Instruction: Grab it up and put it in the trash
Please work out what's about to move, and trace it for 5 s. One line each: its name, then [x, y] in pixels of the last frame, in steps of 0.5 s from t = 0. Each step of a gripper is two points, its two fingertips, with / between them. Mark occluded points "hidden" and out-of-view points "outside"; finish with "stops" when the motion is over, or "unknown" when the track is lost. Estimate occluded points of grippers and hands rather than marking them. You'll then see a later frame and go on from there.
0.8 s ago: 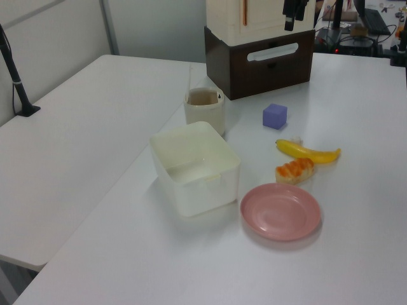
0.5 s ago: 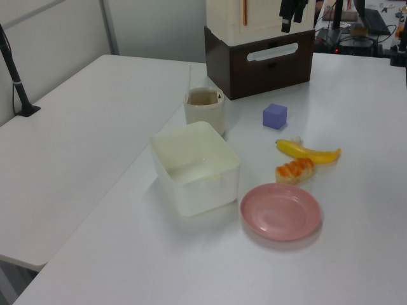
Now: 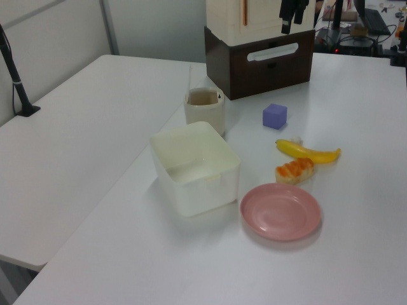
gripper: [297, 24]/[285, 33] [298, 24]/[287, 33] [298, 24]/[287, 34] [300, 29]/[290, 39] [301, 34]/[291, 44] [303, 83]/[291, 100] [317, 103]/[307, 115] [300, 121]/[291, 136] [299, 125]/[291, 139] [300, 129]/[293, 142] [295, 133]/[293, 137]

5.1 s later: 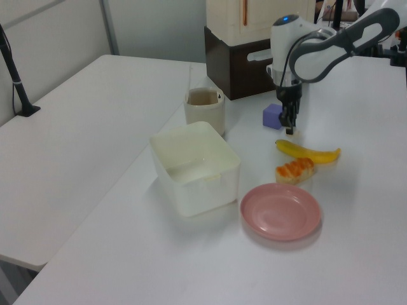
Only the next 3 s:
small white crumpled paper ball: [292, 133] [252, 71] [228, 83] [213, 94] hidden hidden hidden
gripper: [292, 128]/[289, 132] [250, 58]/[246, 59] [226, 66]/[221, 66] [214, 87]/[209, 87] [229, 84]/[207, 90] [285, 48]/[272, 60] [315, 18]/[303, 27]

